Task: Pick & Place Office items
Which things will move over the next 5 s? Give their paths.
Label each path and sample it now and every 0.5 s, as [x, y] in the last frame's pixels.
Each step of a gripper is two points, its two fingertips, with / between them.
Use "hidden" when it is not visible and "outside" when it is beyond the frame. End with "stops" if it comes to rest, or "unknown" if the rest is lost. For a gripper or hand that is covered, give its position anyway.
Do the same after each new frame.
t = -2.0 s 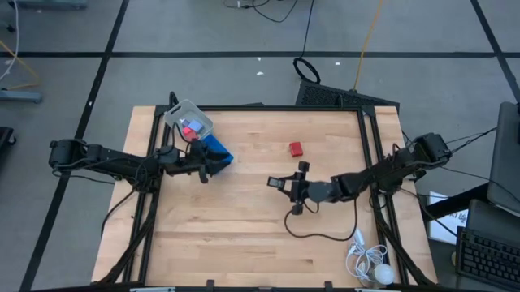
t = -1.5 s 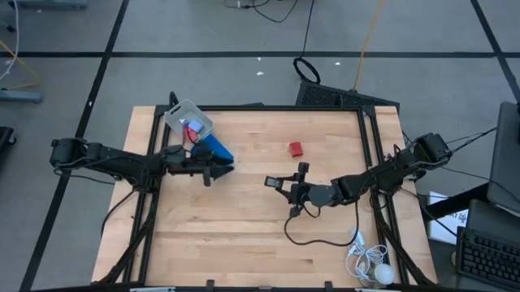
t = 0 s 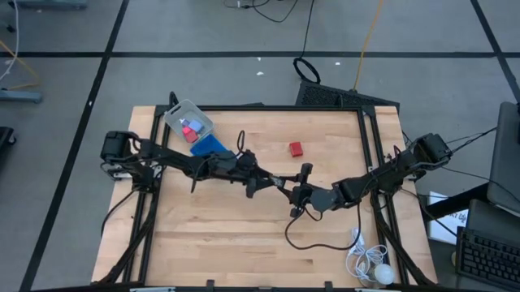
small black box with label: [276, 181] [277, 181] [277, 181] [278, 181] [278, 179] [272, 174] [251, 164] [225, 153] [213, 152] [209, 155] [208, 154]
robot's left gripper: [273, 176]/[274, 183] [273, 178]/[274, 185] [273, 178]/[274, 185] [274, 177]/[274, 180] [274, 173]/[274, 176] [269, 170]/[269, 173] [246, 162]/[247, 165] [219, 151]/[220, 154] [208, 152]/[210, 154] [210, 154]/[212, 156] [212, 152]/[215, 155]
robot's right gripper: [278, 186]/[280, 177] [278, 186]/[280, 178] [278, 186]/[280, 177] [278, 186]/[281, 177] [279, 189]/[282, 178] [292, 185]/[294, 175] [306, 181]/[307, 172] stops

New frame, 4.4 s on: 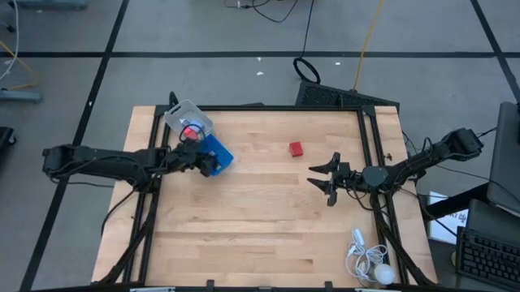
robot's left gripper: [209, 155]/[211, 156] [212, 152]/[215, 155] [214, 152]/[216, 155] [212, 161]/[214, 164] [211, 150]/[214, 152] [223, 148]/[225, 151] [226, 147]/[229, 152] [230, 151]/[234, 163] stops
robot's right gripper: [308, 178]/[309, 169] [308, 178]/[309, 169] [306, 177]/[308, 168] [306, 177]/[308, 168] [306, 177]/[308, 168] [304, 179]/[306, 170] [293, 170]/[301, 159] [291, 159]/[300, 152] [287, 155]/[297, 149] stops

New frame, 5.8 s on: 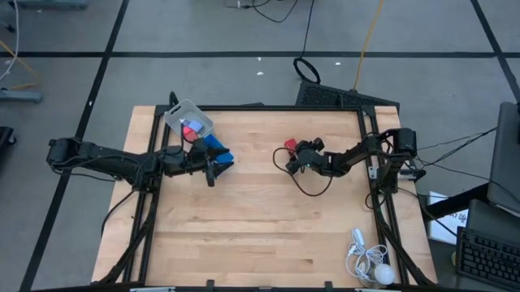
small red box: [291, 146] [289, 147] [284, 151] [279, 158] [276, 166] [274, 171] [274, 172] [274, 173] [274, 173] [274, 173] [265, 171]
robot's left gripper: [230, 151]/[234, 163] [230, 151]/[234, 163] [230, 151]/[234, 161] [235, 154]/[238, 160] [254, 161]/[256, 168] [268, 164]/[271, 172] [275, 167]/[277, 175] [275, 169]/[277, 175] [275, 169]/[276, 174] [275, 168]/[276, 174] [267, 169]/[267, 175]
robot's right gripper: [288, 152]/[296, 145] [288, 153]/[295, 146] [282, 155]/[288, 147] [278, 170]/[282, 159] [275, 176]/[278, 164] [274, 178]/[278, 166] [274, 179]/[278, 166] [274, 179]/[278, 167] [275, 179]/[278, 167] [274, 179]/[278, 166] [280, 178]/[284, 164]

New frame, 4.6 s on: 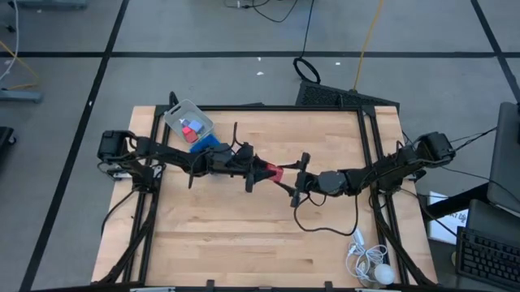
small red box: [274, 173] [262, 170] [245, 159] [221, 146] [196, 133] [188, 128] hidden [177, 127] stops
robot's left gripper: [275, 168]/[276, 174] [264, 167]/[265, 174] [244, 154]/[248, 161] [226, 146]/[230, 151] [196, 131]/[202, 134] [186, 127]/[192, 128] [182, 122]/[188, 121] [187, 122]/[190, 122] [214, 151]/[215, 152] [213, 165]/[213, 165] [199, 166]/[198, 168]
robot's right gripper: [274, 180]/[278, 166] [282, 177]/[286, 164] [294, 178]/[296, 165] [307, 173]/[309, 161] [308, 170]/[311, 159] [308, 170]/[311, 159] [308, 169]/[311, 158] [308, 169]/[311, 158] [308, 170]/[311, 158] [309, 170]/[312, 159] [315, 173]/[317, 160]

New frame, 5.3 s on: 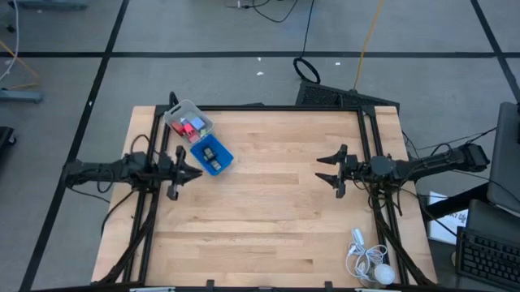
robot's right gripper: [316, 172]/[318, 160] [319, 181]/[319, 168] [325, 185]/[324, 171] stops

